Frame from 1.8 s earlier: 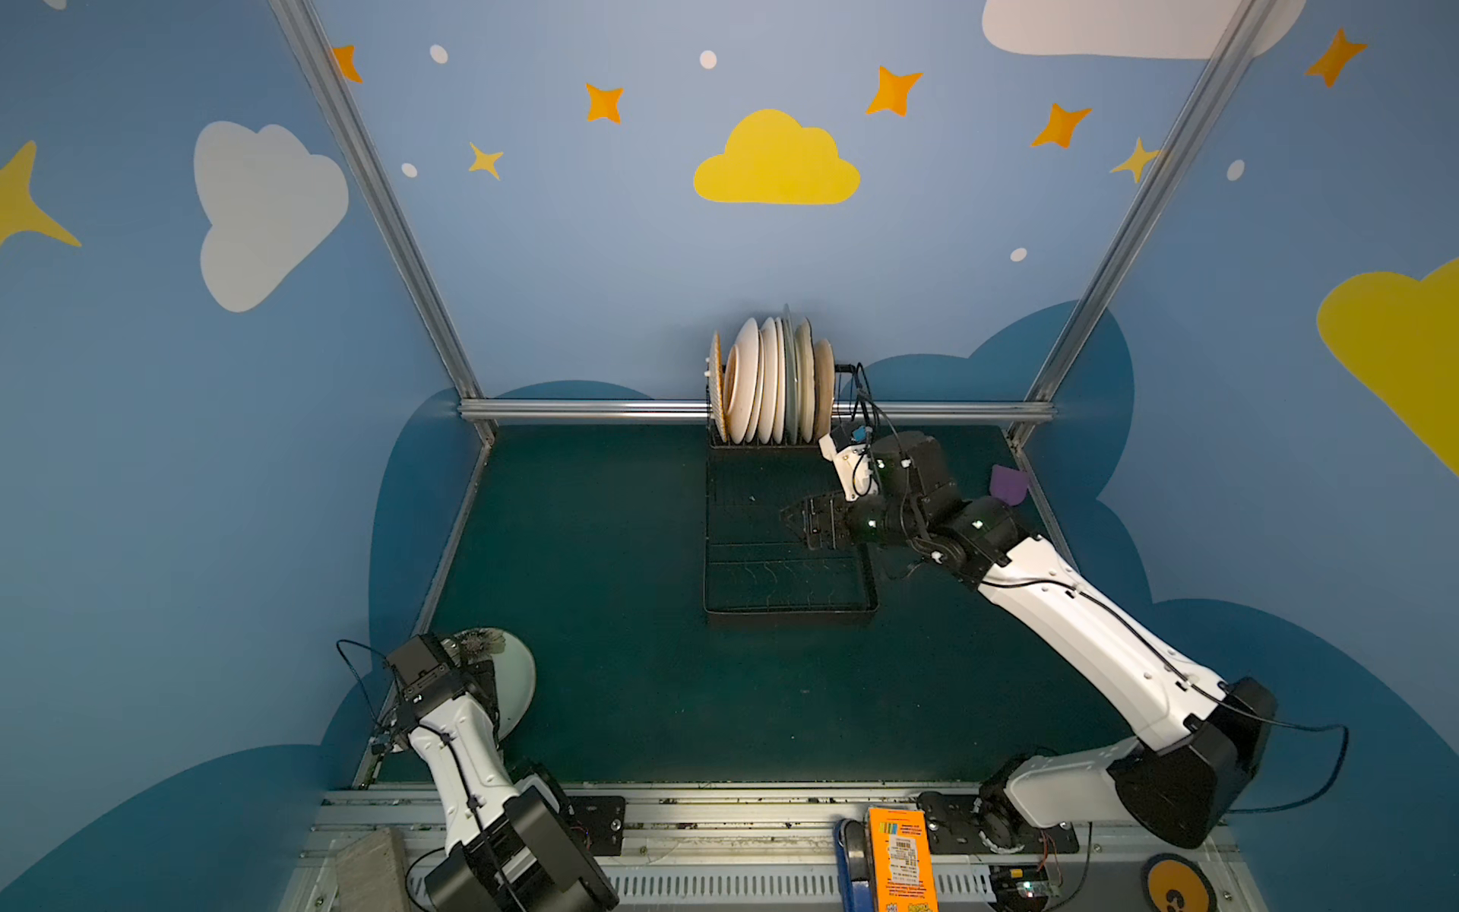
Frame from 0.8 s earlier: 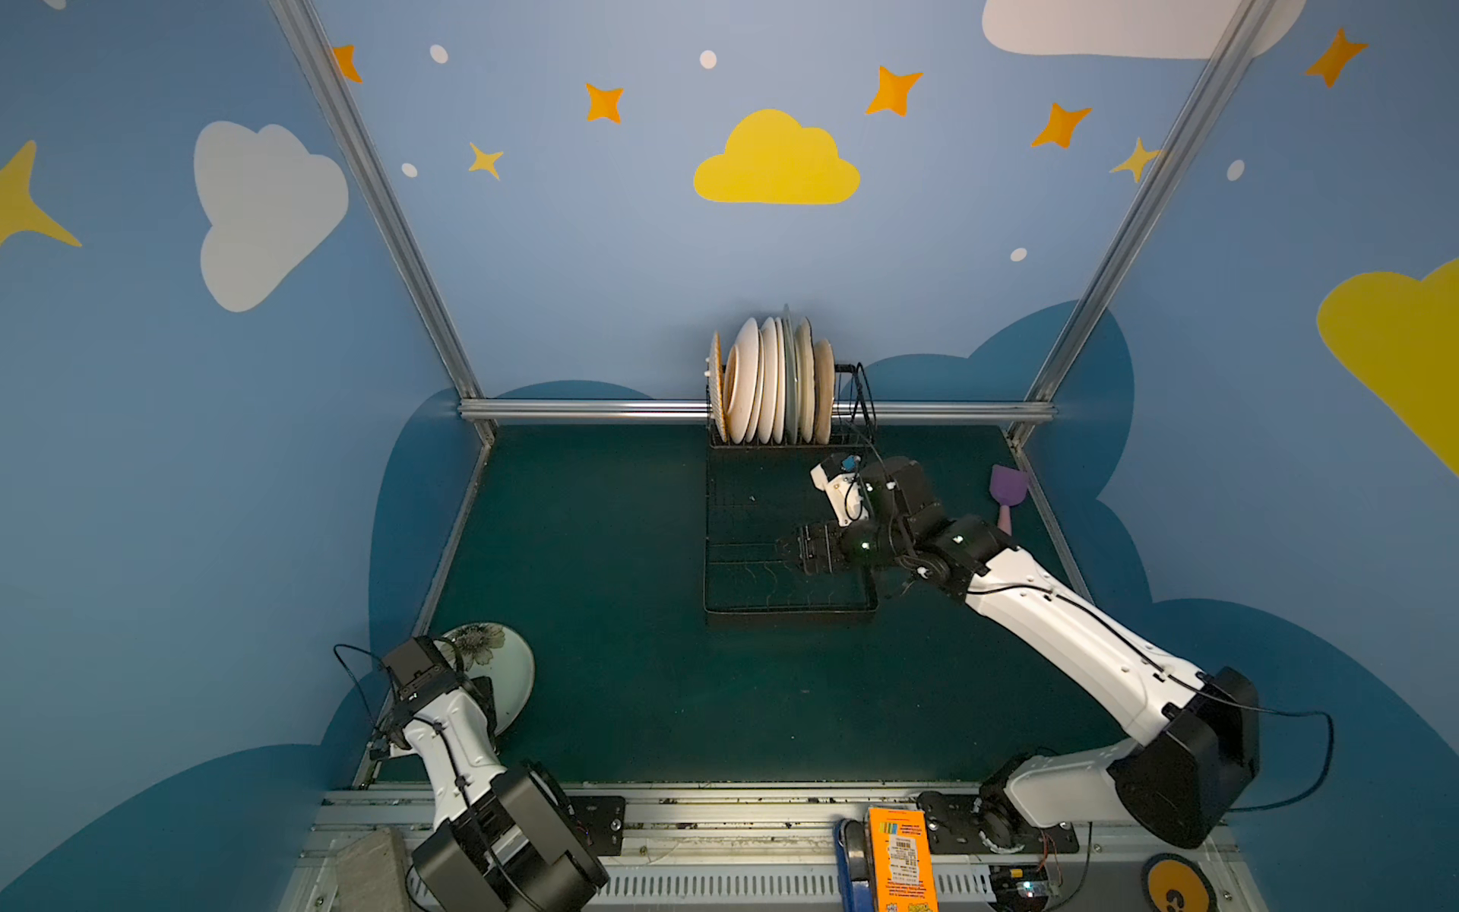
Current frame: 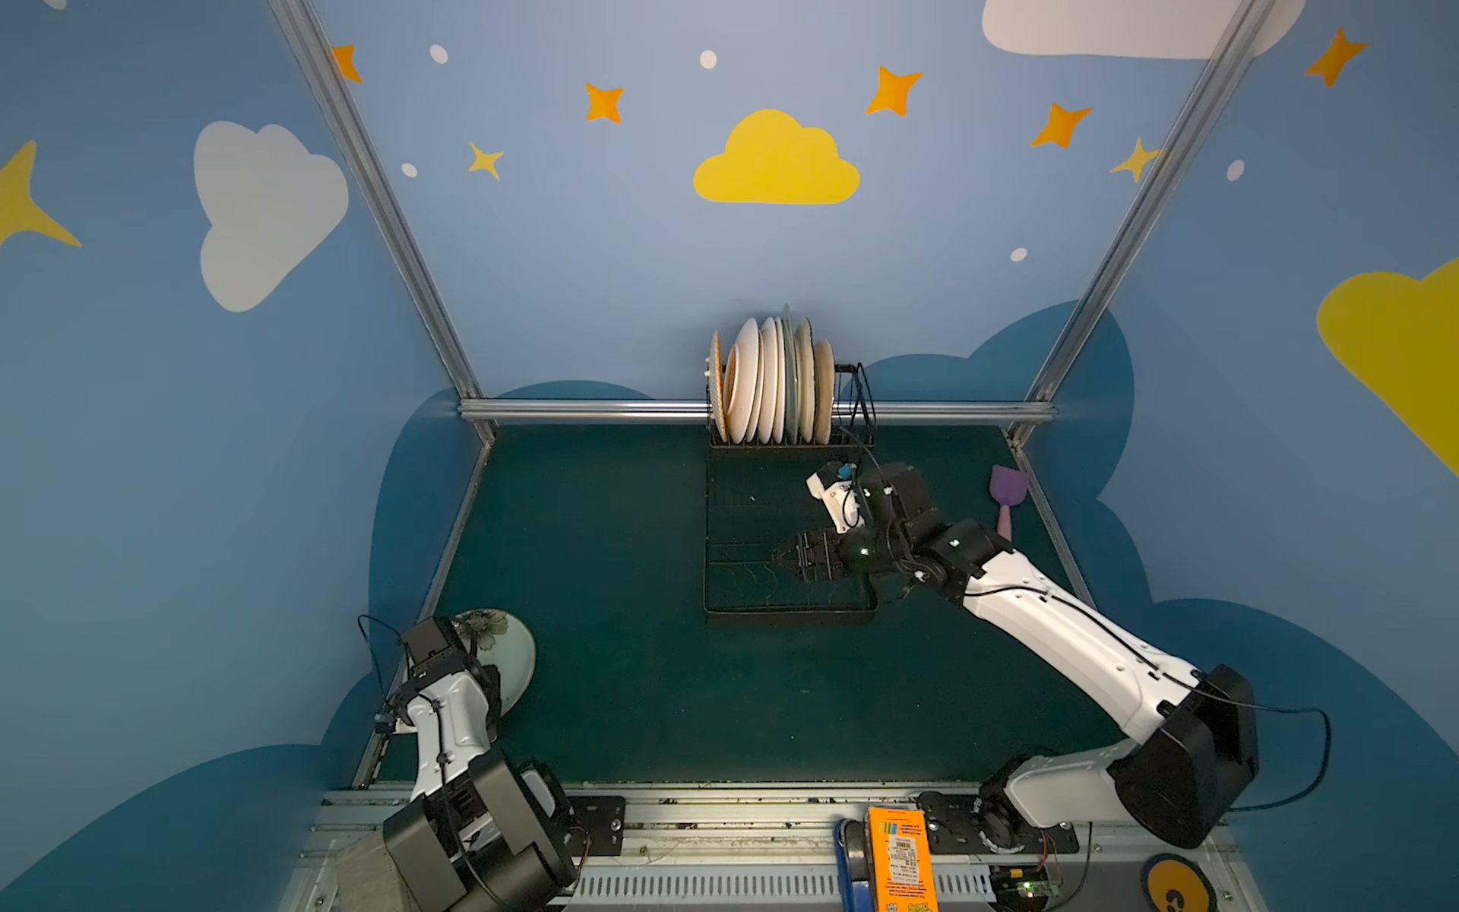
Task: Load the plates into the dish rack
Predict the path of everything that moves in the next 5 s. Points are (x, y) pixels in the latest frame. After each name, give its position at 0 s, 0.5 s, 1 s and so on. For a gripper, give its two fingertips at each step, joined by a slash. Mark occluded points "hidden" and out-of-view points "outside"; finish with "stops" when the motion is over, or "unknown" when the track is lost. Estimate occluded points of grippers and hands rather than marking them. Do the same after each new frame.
pale green flower plate: (481, 663) (483, 623) (482, 571) (488, 566) (488, 567) (488, 568) (488, 568) (488, 568) (488, 566) (485, 563) (494, 553)
left gripper: (470, 661)/(495, 666) (479, 627)/(505, 632) (502, 580)/(529, 584) (508, 576)/(533, 582) (492, 581)/(509, 608) (492, 588)/(504, 622) (504, 588)/(513, 618) (499, 593)/(508, 618) (498, 588)/(505, 611) (498, 590)/(504, 606) (505, 586)/(507, 597)
right gripper: (770, 547)/(775, 568) (770, 547)/(775, 568) (770, 547)/(775, 567) (770, 548)/(774, 568) (765, 562)/(768, 581) (761, 575)/(764, 593) stops

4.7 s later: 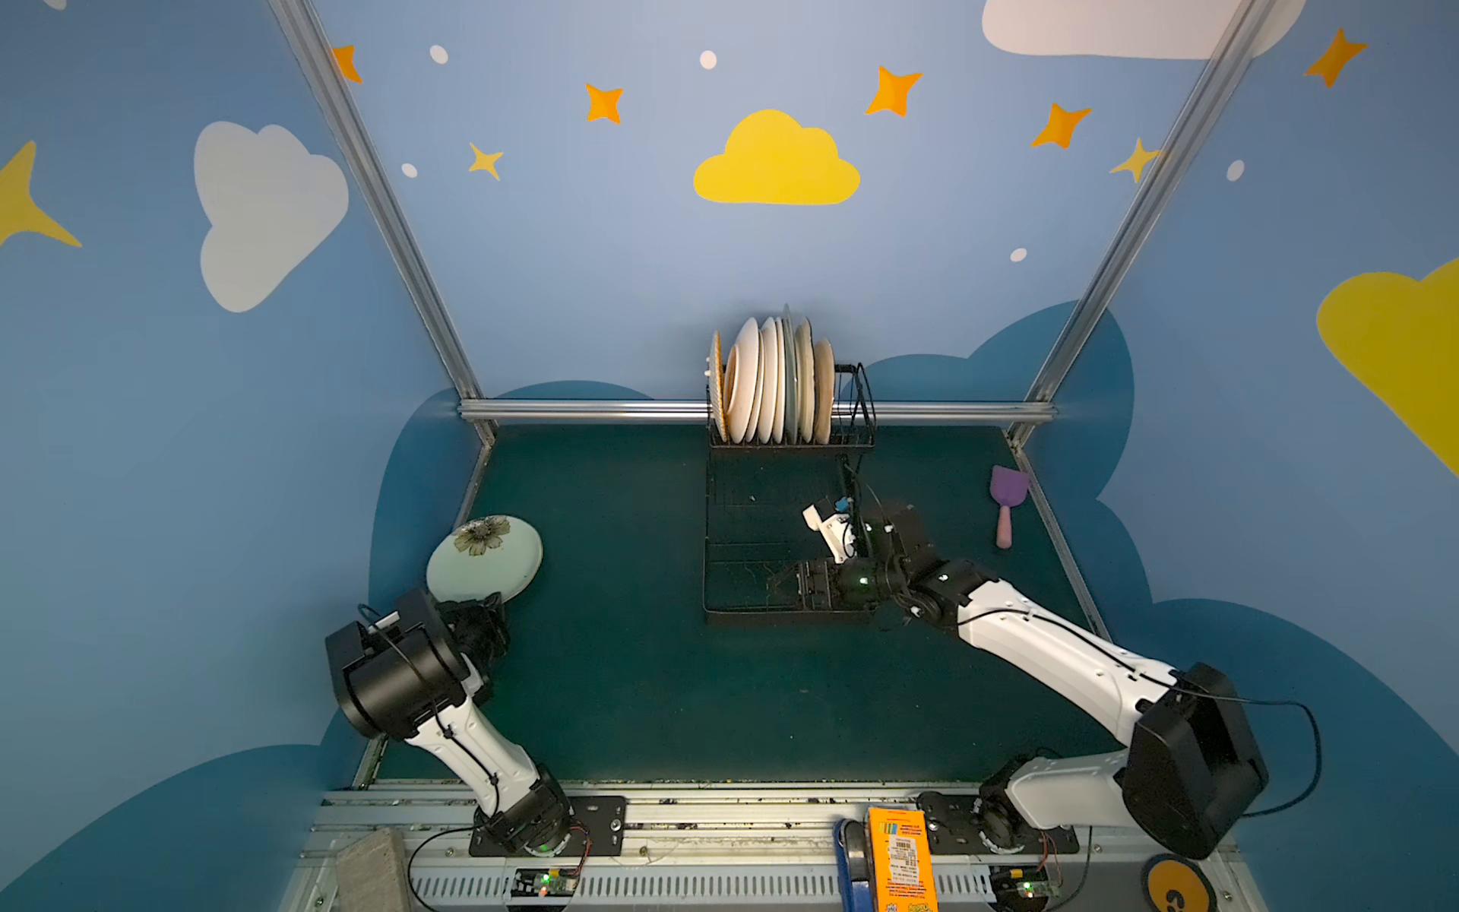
pale green flower plate: (483, 561) (500, 548) (518, 536) (554, 538) (591, 539) (613, 542) (612, 546) (611, 553) (623, 548) (652, 514) (705, 455)
left gripper: (499, 593)/(504, 604) (508, 581)/(509, 593) (518, 570)/(515, 581) (548, 574)/(545, 585) (579, 577)/(575, 588) (597, 580)/(593, 592) (597, 583)/(593, 594) (596, 582)/(591, 599) (581, 543)/(573, 587) (564, 513)/(550, 563) (568, 515)/(555, 549)
right gripper: (764, 577)/(766, 595) (774, 571)/(777, 589) (784, 565)/(789, 584) (727, 558)/(734, 582) (670, 550)/(678, 580) (632, 550)/(642, 581) (624, 564)/(635, 584) (620, 575)/(629, 587) (627, 567)/(634, 576) (662, 530)/(667, 539) (713, 475)/(716, 486)

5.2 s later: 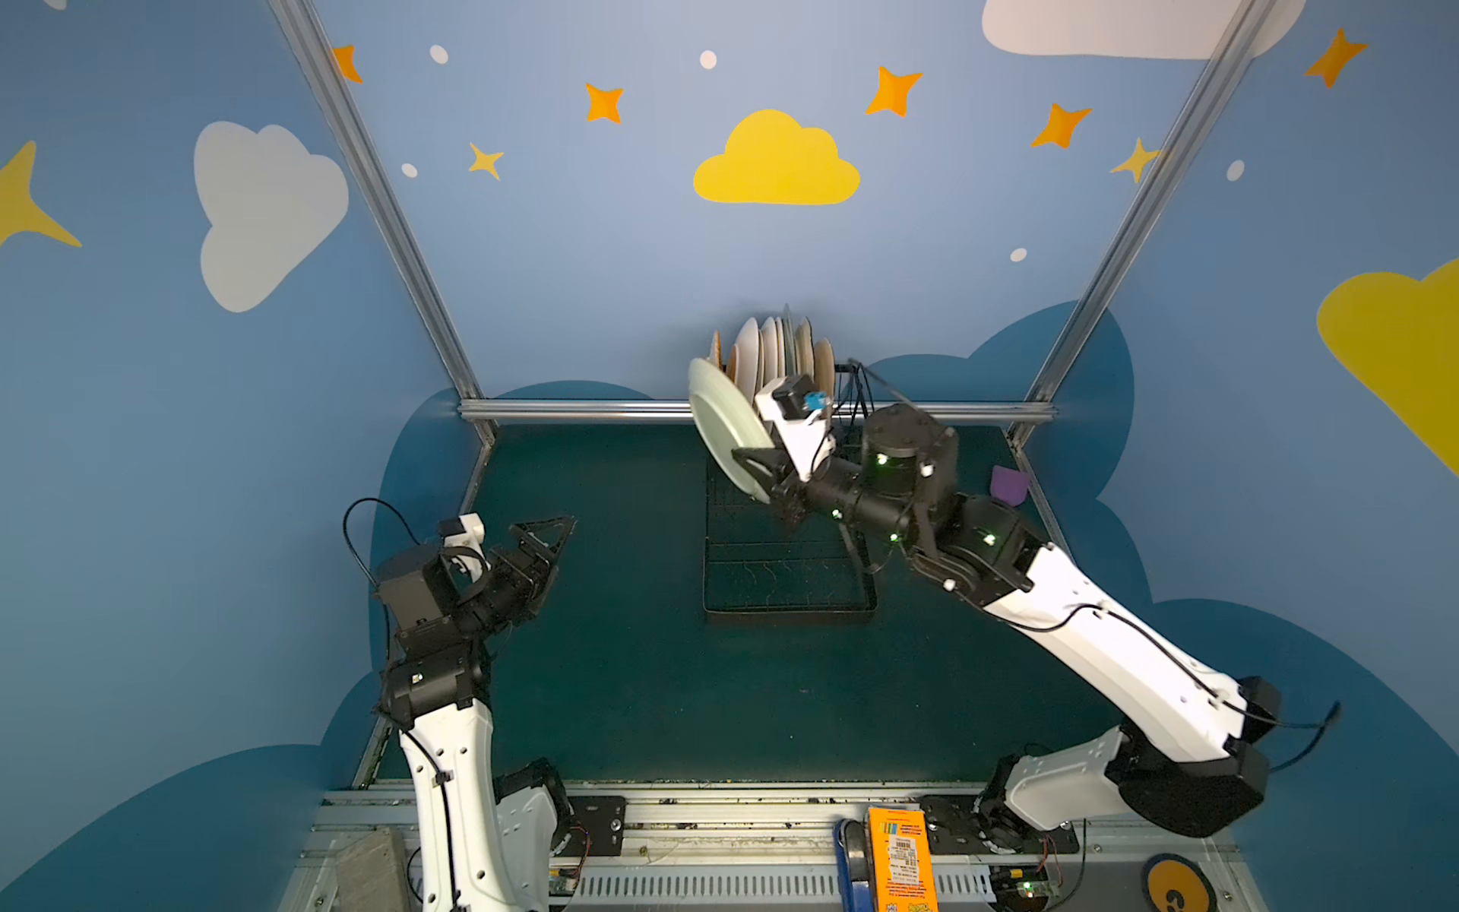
pale green flower plate: (732, 429) (884, 340) (879, 356) (871, 366) (861, 366) (854, 371) stops
left gripper: (574, 518)/(563, 545) (661, 531)/(652, 549) (674, 550)/(668, 566) (684, 564)/(683, 578) (684, 561)/(684, 575) (684, 559)/(684, 573) (684, 559)/(682, 572) (682, 557)/(680, 572) (684, 547)/(682, 563) (691, 543)/(689, 559) (693, 539)/(691, 555)
right gripper: (734, 451)/(736, 463) (878, 340)/(878, 353) (875, 345)/(876, 357) (870, 345)/(872, 357) (859, 346)/(861, 357) (846, 350)/(850, 362) (838, 353)/(843, 364) stops

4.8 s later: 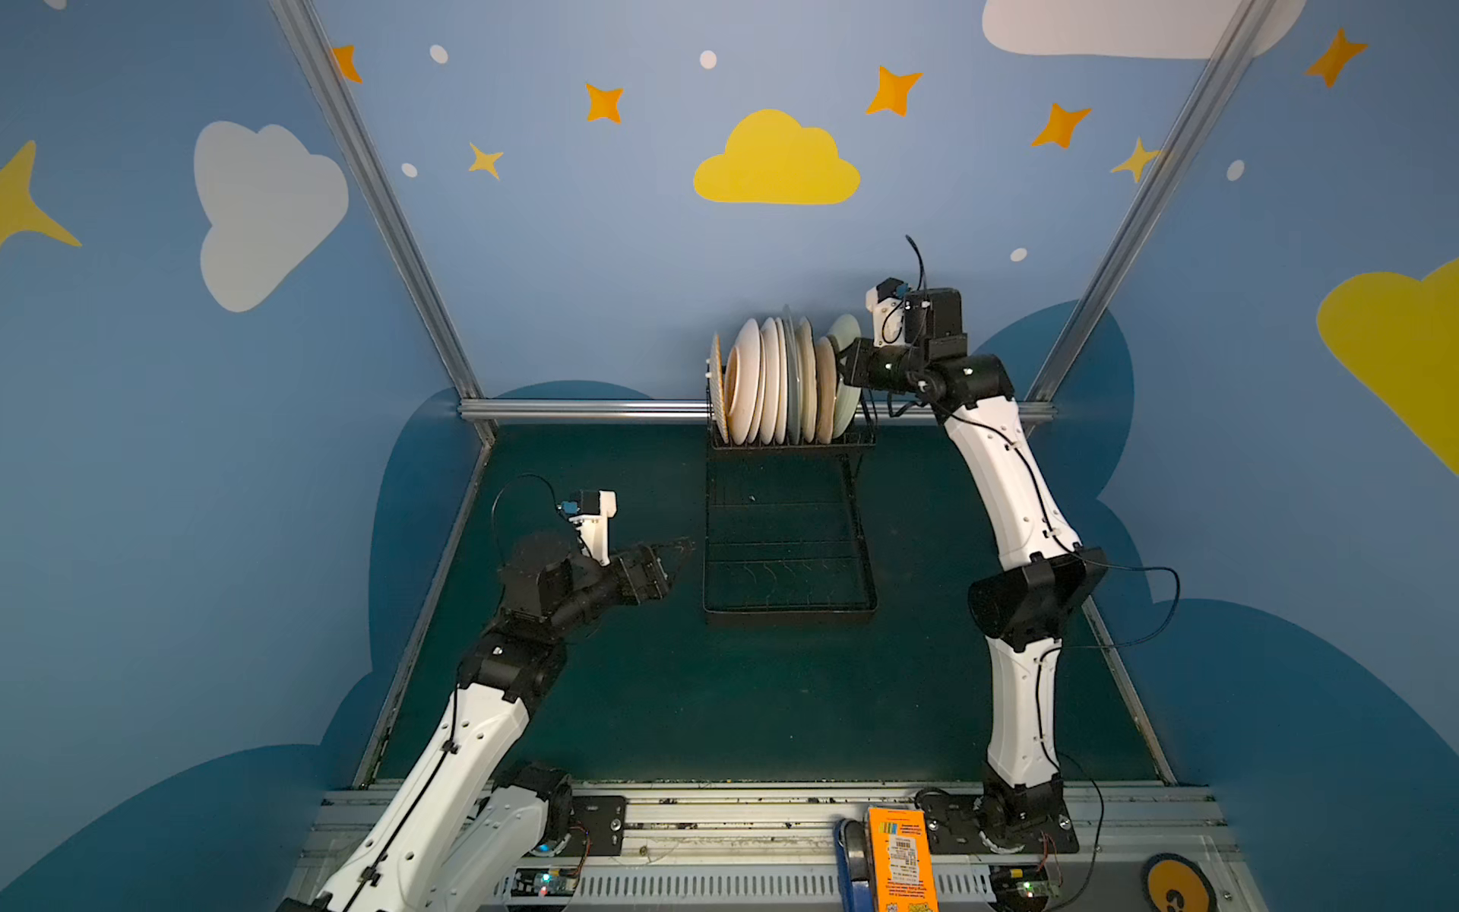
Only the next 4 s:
left gripper: (695, 540)/(693, 556) (691, 538)/(689, 554) (689, 545)/(684, 561) (682, 552)/(679, 568) (677, 549)/(675, 568) (636, 490)/(641, 522) (549, 546)/(579, 564) (489, 612)/(539, 612) (513, 600)/(600, 579)
right gripper: (837, 356)/(843, 367) (832, 349)/(846, 363) (830, 344)/(848, 360) (832, 337)/(850, 356) (855, 328)/(866, 349) (946, 358)/(955, 404) (964, 488)/(958, 524) (944, 549)/(942, 580) (937, 563)/(932, 595)

